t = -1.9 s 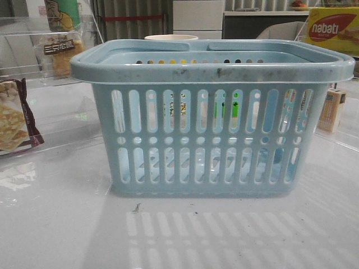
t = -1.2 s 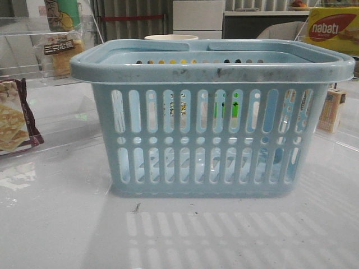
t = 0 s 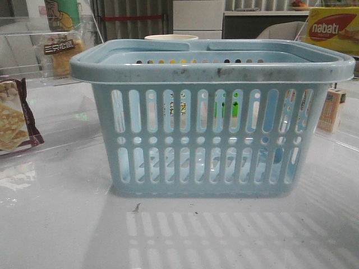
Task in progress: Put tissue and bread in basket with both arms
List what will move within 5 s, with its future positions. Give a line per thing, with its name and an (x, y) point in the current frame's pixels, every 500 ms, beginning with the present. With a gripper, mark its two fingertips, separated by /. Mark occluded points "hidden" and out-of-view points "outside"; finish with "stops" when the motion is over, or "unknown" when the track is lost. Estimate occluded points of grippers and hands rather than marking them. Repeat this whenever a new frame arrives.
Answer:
black and white tissue pack: hidden hidden hidden hidden hidden hidden hidden hidden (253, 2) (221, 45) (222, 128)
right gripper: outside outside outside outside outside outside outside outside outside (209, 34)/(233, 35) (192, 71)/(225, 71)

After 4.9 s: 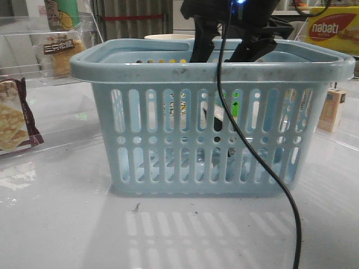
black and white tissue pack: (219, 122) (236, 165) stops
bread in clear wrapper: (62, 54) (62, 54) (62, 54) (62, 54) (62, 54) (62, 54) (61, 54) hidden hidden (150, 8) (176, 103)
left gripper: outside outside outside outside (45, 24)/(52, 13) (56, 36)/(63, 23) (73, 56)/(81, 39) outside outside outside (153, 31)/(186, 40)

